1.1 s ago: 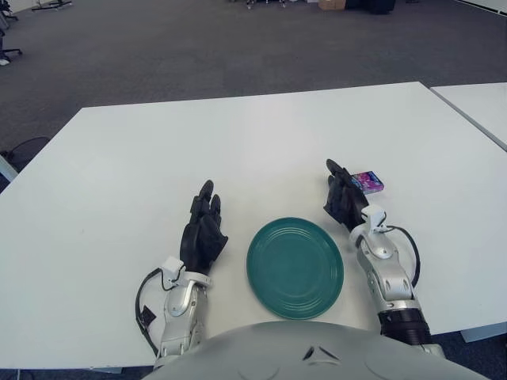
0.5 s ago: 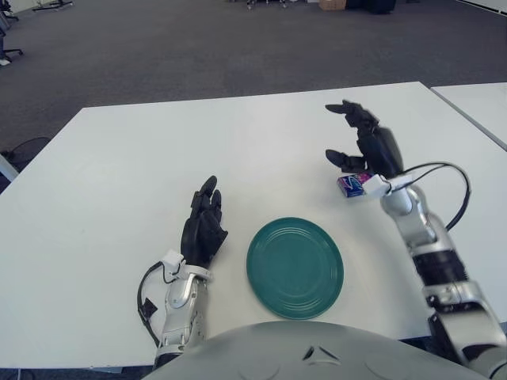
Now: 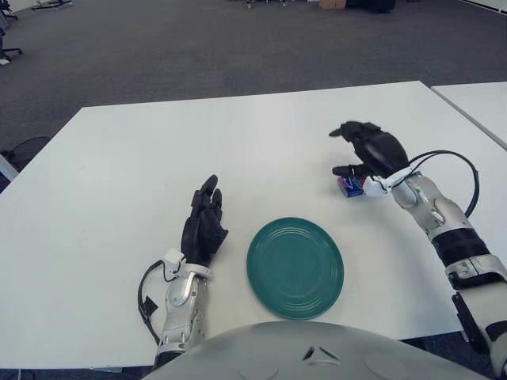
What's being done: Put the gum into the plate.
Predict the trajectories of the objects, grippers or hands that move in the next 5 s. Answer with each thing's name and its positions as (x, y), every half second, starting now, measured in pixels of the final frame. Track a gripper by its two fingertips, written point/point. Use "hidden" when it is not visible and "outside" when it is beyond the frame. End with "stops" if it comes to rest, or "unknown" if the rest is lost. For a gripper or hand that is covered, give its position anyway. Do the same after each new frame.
blue and pink gum pack: (360, 184) (360, 184) (362, 183) (364, 182) (367, 182) (368, 178) (359, 169) (327, 166) (305, 219) (303, 245) (302, 260)
right gripper: (333, 171)/(330, 135) (343, 191)/(335, 154) (347, 197)/(339, 161) (348, 196)/(343, 165) (350, 196)/(348, 168) (351, 193)/(349, 167) (343, 185)/(339, 158) (318, 187)/(306, 155) (308, 241)/(279, 209) (315, 264)/(278, 238) (320, 277)/(280, 253)

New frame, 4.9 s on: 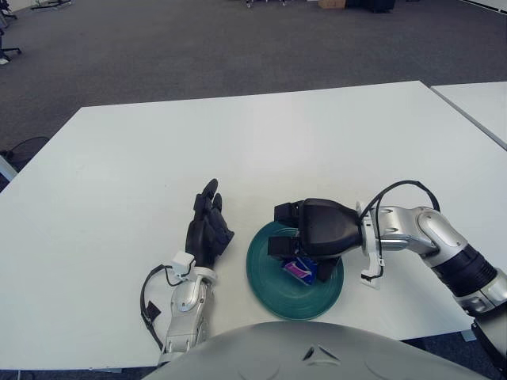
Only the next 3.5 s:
left gripper: (233, 234)/(215, 179) (229, 232)/(212, 179) (222, 236)/(211, 179) (228, 238)/(217, 180) stops
right gripper: (322, 277)/(282, 255) (312, 275)/(273, 246) (300, 266)/(246, 220) (295, 250)/(250, 196) (308, 207)/(291, 156) (346, 207)/(355, 156) (342, 214)/(350, 163) (343, 217)/(353, 165)

